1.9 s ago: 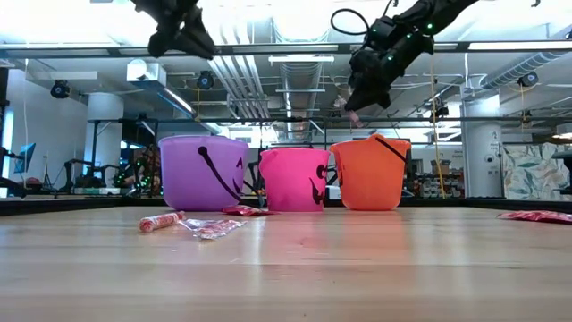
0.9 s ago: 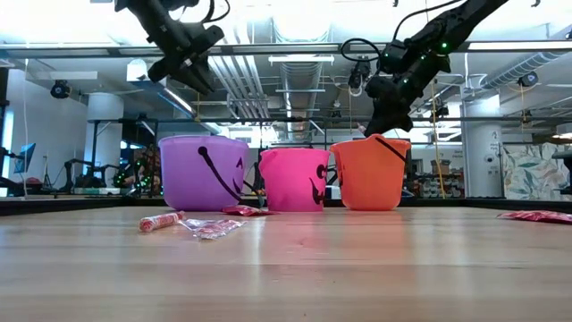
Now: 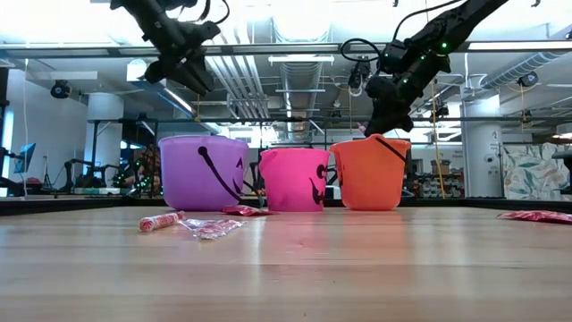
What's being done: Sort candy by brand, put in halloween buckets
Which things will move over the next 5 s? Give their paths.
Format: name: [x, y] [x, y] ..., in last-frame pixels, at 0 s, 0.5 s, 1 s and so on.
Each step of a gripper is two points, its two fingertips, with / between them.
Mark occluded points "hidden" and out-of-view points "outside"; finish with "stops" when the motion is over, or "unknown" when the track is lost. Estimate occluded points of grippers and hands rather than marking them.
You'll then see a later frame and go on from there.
candy in clear wrapper: [213, 228] [213, 228] [213, 228] [213, 228] [213, 228] [213, 228] [212, 210] [211, 164] [210, 118] [202, 110] [197, 134]
robot's left gripper: [206, 94]/[211, 91] [194, 86]/[198, 81] [191, 87]/[195, 80] [223, 120]/[239, 110] [216, 191]/[248, 191] [212, 215]/[244, 220] [228, 233]/[242, 235] [250, 199]/[250, 199] [250, 81]/[250, 81] [216, 109]/[216, 109] [210, 136]/[211, 136]
robot's right gripper: [367, 136]/[369, 138] [364, 131]/[370, 137] [354, 93]/[360, 102] [353, 78]/[358, 88] [371, 43]/[375, 54] [381, 41]/[384, 52] [381, 45]/[384, 56] [381, 45]/[383, 56] [378, 45]/[380, 55] [362, 78]/[368, 85] [354, 99]/[364, 106]

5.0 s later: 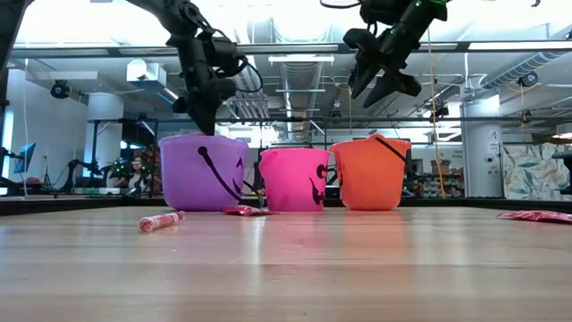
red candy packet: [538, 216] [538, 216] [538, 216] [538, 216] [464, 166] [391, 115] [324, 95] hidden hidden hidden hidden
robot's left gripper: [210, 136]/[211, 136] [210, 138]/[213, 136] [211, 122]/[214, 121] [229, 59]/[233, 56] [239, 34]/[243, 29] [243, 29]/[247, 24] [239, 34]/[243, 29] [219, 38]/[222, 32] [183, 52]/[188, 46] [156, 116]/[169, 110] [146, 199]/[176, 195]
robot's right gripper: [354, 99]/[364, 106] [383, 97]/[395, 105] [442, 121]/[461, 126] [522, 195]/[542, 195] [535, 218]/[544, 217] [470, 172]/[471, 173] [312, 77]/[312, 77] [284, 126]/[287, 129] [296, 115]/[303, 121] [309, 89]/[315, 96] [310, 89]/[316, 96]

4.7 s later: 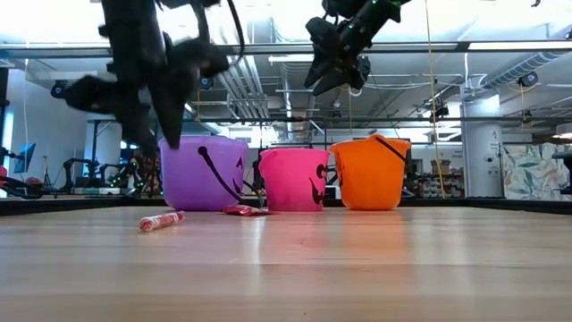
pink and white candy roll: [162, 221] [154, 221] [155, 205] [184, 141] hidden hidden hidden hidden [354, 116] hidden hidden
robot's left gripper: [154, 154]/[173, 148] [153, 219]/[184, 216] [164, 230]/[166, 230] [216, 105]/[217, 104] outside outside outside outside [215, 22]/[226, 11] [218, 54]/[227, 44] [219, 55]/[228, 45]
robot's right gripper: [308, 88]/[314, 95] [310, 89]/[316, 96] [311, 90]/[317, 96] [322, 75]/[326, 83] outside/[282, 4] outside outside [271, 12]/[271, 15] [370, 135]/[372, 136] [369, 149]/[377, 150] [380, 75]/[388, 88]

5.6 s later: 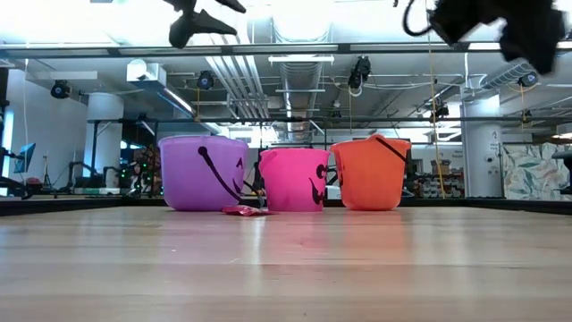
pink and white candy roll: hidden hidden hidden [408, 93] [376, 92] [373, 117] hidden hidden hidden hidden hidden
robot's left gripper: [237, 31]/[244, 13] [236, 24]/[243, 3] [235, 7]/outside [219, 20]/outside [229, 46]/[232, 23] [253, 64]/[261, 41] [262, 98]/[275, 86] [256, 185]/[262, 190] [258, 210]/[263, 214] [272, 197]/[275, 201] [255, 212]/[258, 217]
robot's right gripper: [539, 47]/[545, 67] outside outside [456, 123]/[459, 126] [357, 72]/[359, 73] [372, 109]/[376, 110] [363, 118]/[371, 121] stops

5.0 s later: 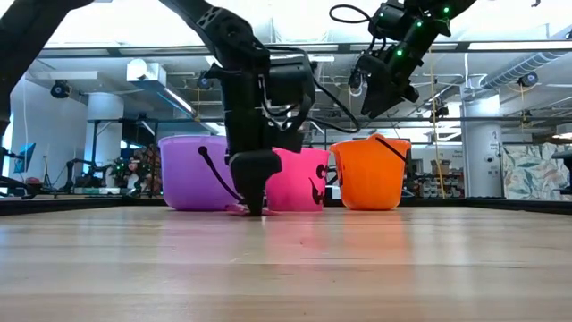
red candy packet: [250, 211] [262, 214] [265, 216] [267, 216] [272, 216] [279, 201] [288, 144] [291, 105] hidden hidden hidden
robot's left gripper: [255, 212]/[258, 217] [278, 176]/[278, 174] [273, 166]/[276, 165] [276, 214]/[281, 218] [277, 229]/[282, 230] [281, 226]/[281, 226] [297, 137]/[297, 137] [296, 93]/[296, 92] [297, 120]/[297, 120] [289, 123]/[291, 121] [255, 17]/[256, 12]
robot's right gripper: [364, 115]/[371, 117] [366, 115]/[372, 119] [364, 111]/[369, 116] [364, 111]/[369, 116] [364, 112]/[369, 117] [367, 116]/[371, 120] [370, 123]/[374, 127] [369, 122]/[374, 126] [369, 122]/[374, 126] [365, 118]/[369, 122] [354, 103]/[360, 109]

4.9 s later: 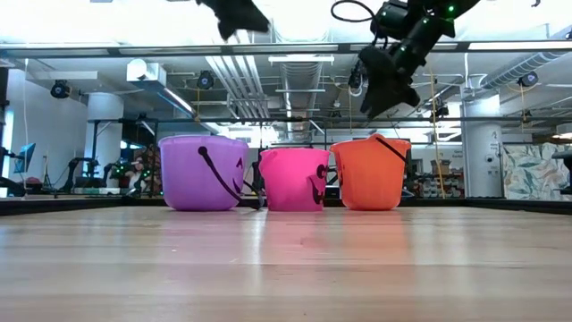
robot's left gripper: [269, 33]/[270, 29] outside [186, 10]/[185, 4] [174, 33]/[173, 27] [142, 12]/[138, 4] [155, 35]/[151, 28] [161, 46]/[157, 39] [166, 56]/[163, 48] [170, 65]/[167, 58] [166, 54]/[163, 47] [141, 76]/[136, 73]
robot's right gripper: [364, 113]/[370, 117] [344, 80]/[346, 88] [351, 70]/[353, 76] [372, 57]/[369, 65] [421, 31]/[413, 41] [452, 50]/[442, 58] [450, 58]/[441, 68] [440, 102]/[441, 101] [439, 105]/[440, 105] stops

